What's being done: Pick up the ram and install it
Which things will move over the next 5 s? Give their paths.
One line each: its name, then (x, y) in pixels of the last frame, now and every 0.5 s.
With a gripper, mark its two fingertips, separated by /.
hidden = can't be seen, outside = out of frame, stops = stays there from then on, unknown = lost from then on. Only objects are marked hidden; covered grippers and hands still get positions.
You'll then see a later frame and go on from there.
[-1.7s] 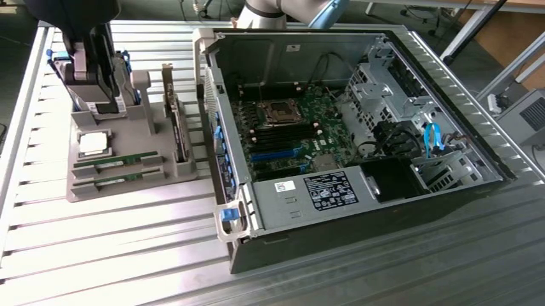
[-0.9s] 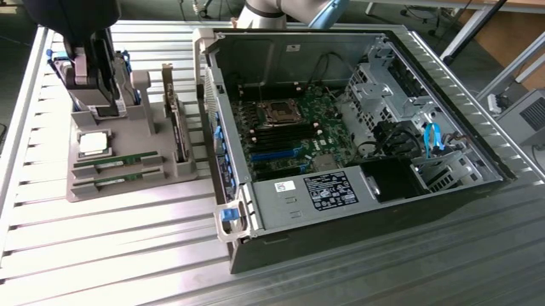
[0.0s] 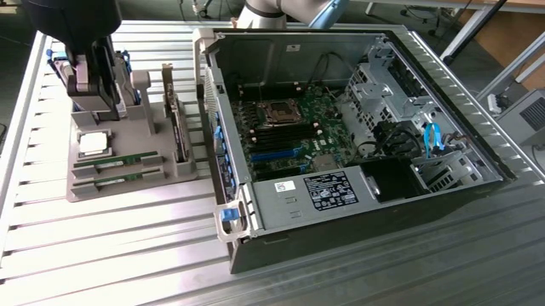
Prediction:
black robot gripper: (108, 119)/(107, 105) (109, 123)/(108, 109) (110, 126)/(109, 113) (111, 129)/(110, 115) (112, 132)/(111, 118) (112, 135)/(112, 121) (113, 138)/(112, 124) (115, 142)/(114, 128) (117, 146)/(115, 132) (118, 149)/(116, 136) (118, 152)/(116, 139)

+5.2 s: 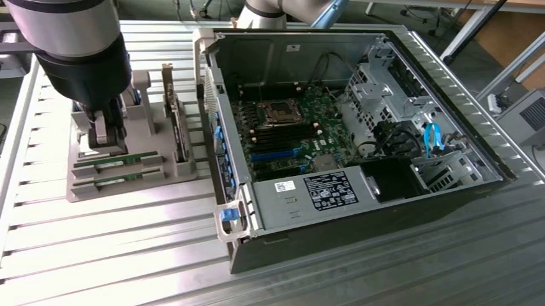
black robot gripper: (118, 153)/(117, 140) (118, 155)/(117, 143) (118, 156)/(117, 145) (118, 158)/(117, 148) (118, 159)/(117, 150) (118, 161)/(117, 152) (119, 162)/(118, 154) (119, 164)/(118, 156) stops

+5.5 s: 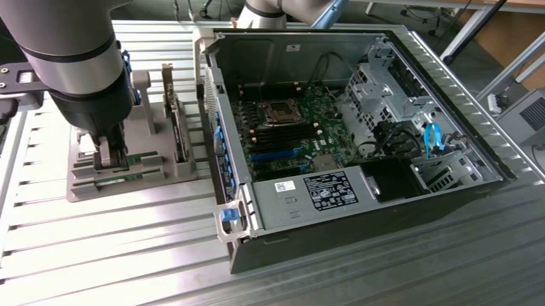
black robot gripper: (120, 170)/(119, 162) (120, 171)/(119, 163) (120, 172)/(119, 164) (120, 173)/(119, 165) (120, 174)/(119, 166) (120, 175)/(119, 167) (120, 177)/(119, 168) (120, 178)/(119, 169) stops

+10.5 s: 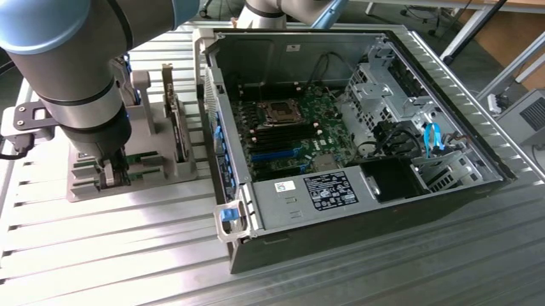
green RAM stick: (118, 178) (118, 177) (118, 177) (116, 175) (115, 173) (114, 171) (113, 168) (111, 166) (109, 163) (107, 161) (105, 158)
black robot gripper: (121, 184)/(120, 176) (121, 180)/(120, 177) (121, 179)/(120, 176) (120, 177)/(119, 174) (119, 175)/(118, 172) (118, 173)/(117, 169) (116, 170)/(116, 166) (115, 167)/(114, 164) (114, 165)/(113, 161) (112, 162)/(112, 158) (111, 159)/(110, 155)

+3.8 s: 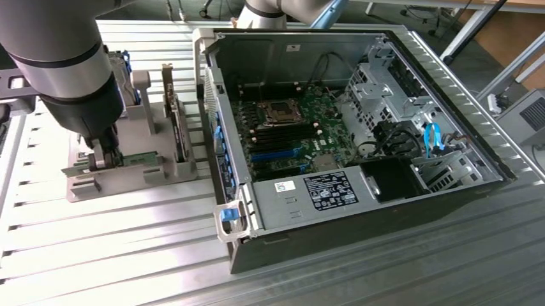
green RAM stick: (110, 164) (108, 162) (106, 159) (104, 156) (101, 151) (98, 146) (95, 141) (91, 136) (87, 129) (83, 121) (78, 115)
black robot gripper: (114, 166)/(113, 162) (113, 163)/(112, 159) (111, 160)/(111, 157) (110, 157)/(109, 154) (107, 152)/(106, 149) (104, 147)/(104, 144) (102, 142)/(101, 139) (99, 137)/(98, 134) (95, 130)/(95, 127) (91, 122)/(91, 119) (88, 115)/(87, 111)

